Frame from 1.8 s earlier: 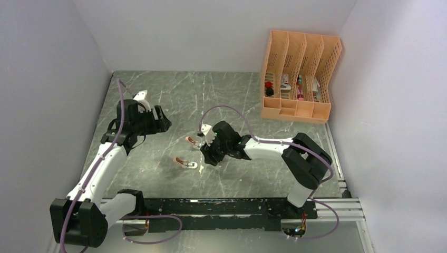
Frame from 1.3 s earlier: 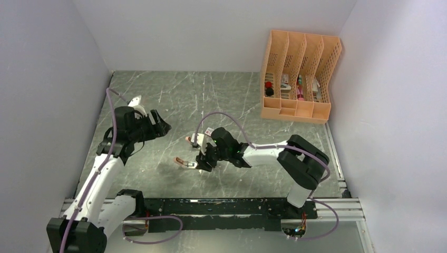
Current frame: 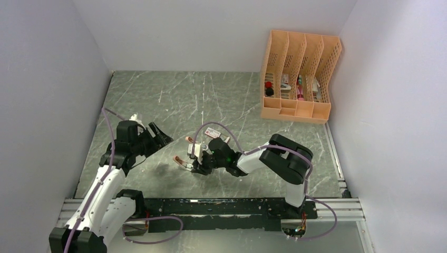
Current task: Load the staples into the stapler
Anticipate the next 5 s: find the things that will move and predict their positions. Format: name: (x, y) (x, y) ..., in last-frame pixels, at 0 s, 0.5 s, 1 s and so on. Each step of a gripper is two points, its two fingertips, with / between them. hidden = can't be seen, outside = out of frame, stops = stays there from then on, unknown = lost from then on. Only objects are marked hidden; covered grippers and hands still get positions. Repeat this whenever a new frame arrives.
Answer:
robot's left gripper: (161, 146)/(172, 139) (167, 154)/(176, 147) (173, 153)/(180, 148) (179, 157)/(186, 153) (179, 156)/(187, 152) (174, 151)/(184, 147) (169, 140)/(180, 135) (170, 138)/(180, 133) (169, 141)/(179, 136) (167, 143)/(178, 138) (164, 134)/(177, 131)
robot's right gripper: (192, 170)/(193, 165) (191, 170)/(192, 165) (190, 169)/(191, 164) (190, 169)/(191, 164) (190, 169)/(191, 164) (195, 171)/(198, 162) (201, 151)/(206, 142) (201, 155)/(205, 145) (197, 177)/(200, 166) (190, 170)/(192, 164) (192, 169)/(194, 164)

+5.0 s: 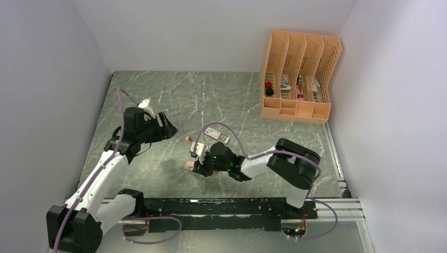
pink and white mini stapler: (192, 166) (198, 148) (204, 138) (202, 140) (202, 140) (202, 140) (202, 140) (202, 139) (201, 138) (200, 135) (200, 132)
robot's left gripper: (164, 132)/(177, 130) (173, 127)/(185, 129) (179, 126)/(186, 148) (192, 128)/(192, 152) (199, 134)/(199, 150) (201, 139)/(200, 146) (201, 132)/(200, 147) (201, 135)/(200, 146) (201, 136)/(200, 143) (197, 132)/(198, 139) (198, 130)/(199, 137)
robot's right gripper: (193, 169)/(194, 164) (198, 153)/(199, 147) (205, 144)/(206, 137) (204, 147)/(204, 140) (204, 146)/(204, 139) (205, 146)/(205, 139) (204, 145)/(205, 139) (204, 145)/(204, 138) (206, 150)/(209, 133) (210, 127)/(222, 116) (202, 126)/(213, 122)

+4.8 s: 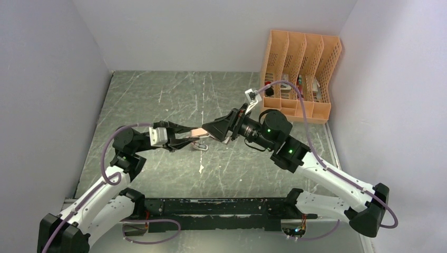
robot's right gripper: (203, 124)/(214, 119) (203, 129)/(212, 127) (205, 126)/(208, 126) (205, 126)/(208, 126) (202, 128)/(206, 127) stops

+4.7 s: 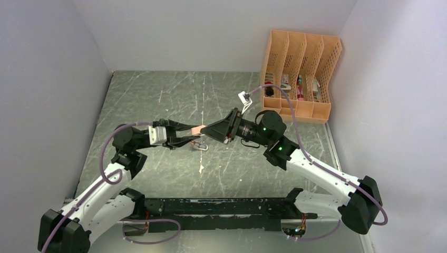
pink and white mini stapler: (200, 131) (200, 131) (200, 131) (200, 131) (199, 131) (196, 131) (194, 131) (193, 131) (195, 132) (203, 142) (215, 159)
robot's left gripper: (199, 128)/(200, 135) (200, 127)/(201, 134) (200, 128)/(201, 135) (199, 127)/(200, 134) (200, 128)/(201, 135) (200, 128)/(201, 135) (200, 128)/(201, 135) (198, 128)/(199, 135) (197, 128)/(198, 135) (202, 138)/(203, 144) (217, 156)/(217, 161)
robot's right gripper: (201, 129)/(207, 126) (201, 125)/(204, 124) (198, 127)/(204, 123) (200, 125)/(203, 124) (198, 125)/(206, 120) (203, 122)/(203, 122) (204, 124)/(211, 120) (203, 122)/(213, 119) (205, 124)/(218, 120) (213, 127)/(228, 125) (221, 136)/(237, 135)

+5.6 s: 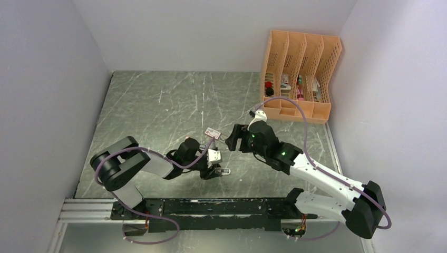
robot's left gripper: (221, 168)/(222, 176) (217, 158)/(220, 177) (201, 155)/(208, 175) (200, 159)/(207, 179) (201, 161)/(208, 181) (207, 161)/(213, 180) (217, 161)/(220, 181) (222, 160)/(225, 179) stops
robot's right gripper: (226, 140)/(242, 140) (230, 146)/(245, 147) (211, 156)/(226, 153) (206, 168)/(218, 164) (211, 168)/(216, 166) (219, 167)/(223, 167) (222, 165)/(226, 165) stops

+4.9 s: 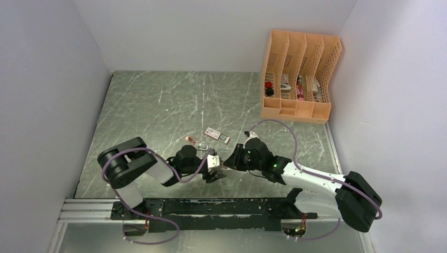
pink and white mini stapler: (226, 168) (226, 166) (226, 163) (223, 161) (222, 153) (221, 149) (221, 147) (221, 146) (223, 160) (230, 173) (231, 173)
robot's left gripper: (225, 163)/(226, 177) (224, 166)/(225, 173) (224, 163)/(225, 169) (219, 162)/(220, 168) (221, 151)/(223, 156) (220, 149)/(222, 155) (220, 146)/(222, 152) (220, 147)/(222, 152) (219, 159)/(220, 165) (226, 172)/(227, 177) (225, 165)/(226, 176)
robot's right gripper: (225, 163)/(228, 163) (224, 163)/(227, 163) (221, 156)/(229, 158) (225, 143)/(236, 144) (221, 138)/(232, 141) (219, 138)/(229, 142) (222, 141)/(224, 142) (220, 136)/(230, 140) (230, 128)/(244, 130) (244, 130)/(259, 134) (243, 133)/(260, 136)

